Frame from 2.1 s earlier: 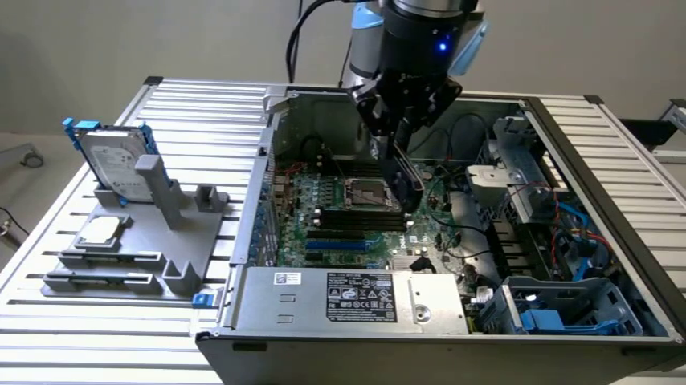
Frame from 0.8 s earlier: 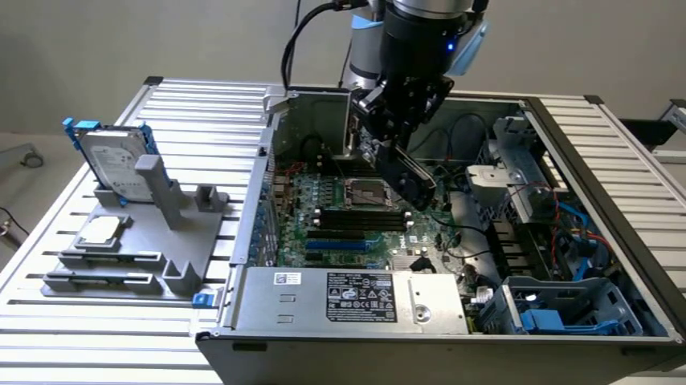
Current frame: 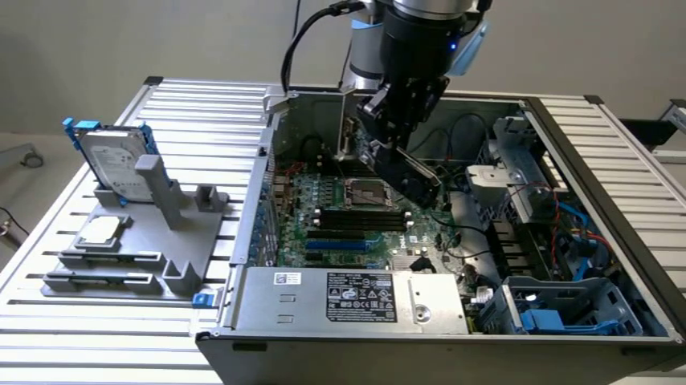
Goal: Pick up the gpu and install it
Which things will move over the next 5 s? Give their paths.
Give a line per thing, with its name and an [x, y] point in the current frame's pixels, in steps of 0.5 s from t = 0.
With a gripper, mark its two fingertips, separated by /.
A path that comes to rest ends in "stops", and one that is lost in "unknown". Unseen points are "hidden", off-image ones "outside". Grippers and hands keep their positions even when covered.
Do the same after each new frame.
graphics card with black cooler: [393, 168] [393, 168] [393, 167] [392, 167] [392, 167] [392, 166] [391, 166] [391, 166] [391, 166] [383, 167] [376, 169]
gripper: [394, 151]/[385, 157] [393, 151]/[386, 158] [393, 152]/[386, 158] [392, 152]/[387, 159] [392, 153]/[388, 160] [391, 153]/[389, 161] [391, 153]/[389, 161] [391, 154]/[390, 162] [390, 154]/[391, 163] [385, 155]/[386, 163] [374, 156]/[375, 165]

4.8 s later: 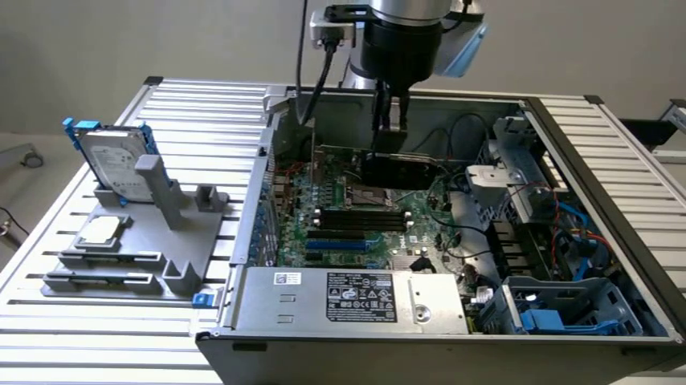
graphics card with black cooler: [377, 168] [374, 170] [371, 173] [368, 177] [365, 180] [362, 184] [359, 188] [357, 192] [353, 195] [349, 199] [347, 204]
gripper: [378, 156]/[378, 164] [372, 157]/[372, 166] [371, 161]/[372, 170] [369, 165]/[370, 174] [366, 169]/[366, 178] [361, 173]/[362, 182] [359, 177]/[361, 186] [358, 180]/[359, 189] [355, 183]/[356, 192] [350, 188]/[351, 197] [349, 193]/[350, 202]

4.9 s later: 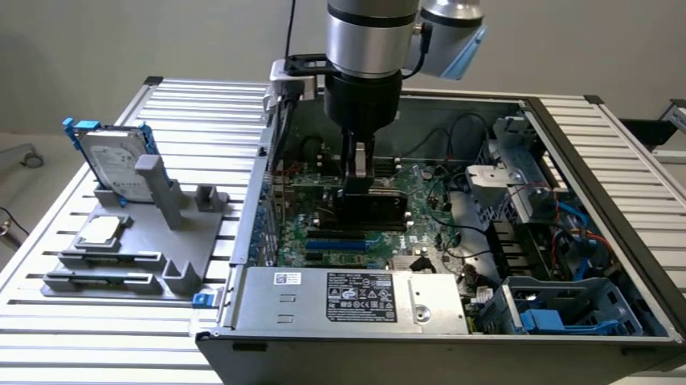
graphics card with black cooler: [347, 203] [346, 207] [345, 211] [344, 214] [343, 215] [341, 217] [340, 218] stops
gripper: [349, 192]/[350, 201] [348, 196]/[349, 205] [347, 201]/[348, 210] [346, 202]/[347, 212] [345, 204]/[346, 213] [344, 205]/[345, 215] [343, 208]/[344, 217] [342, 208]/[343, 217] stops

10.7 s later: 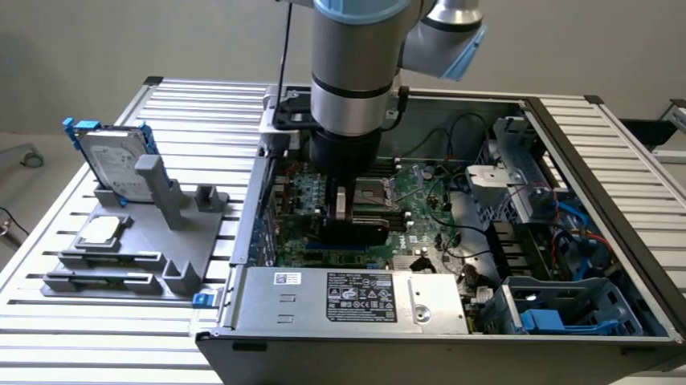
gripper: [335, 220]/[335, 229] [334, 220]/[335, 230] [334, 220]/[334, 230] [334, 221]/[334, 230] [334, 221]/[334, 231] [334, 221]/[334, 231] [334, 221]/[334, 232] [333, 217]/[334, 232] [333, 210]/[334, 225] [336, 200]/[337, 215] [339, 197]/[340, 211]

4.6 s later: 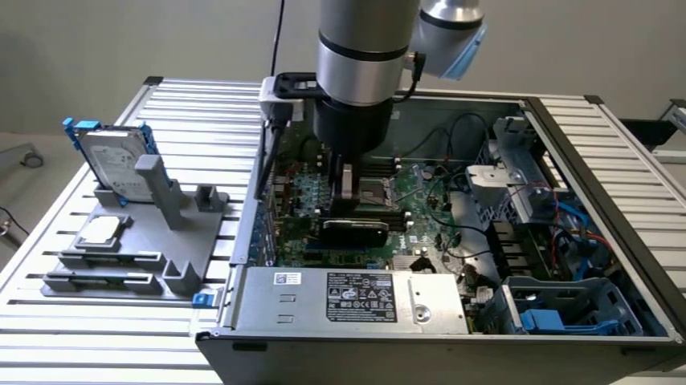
gripper: [337, 199]/[338, 214] [339, 197]/[340, 211] [339, 203]/[339, 204] [339, 203]/[339, 204] [339, 203]/[339, 204] [339, 203]/[339, 204] [339, 204]/[339, 205] [335, 207]/[335, 207] [335, 210]/[335, 211] stops

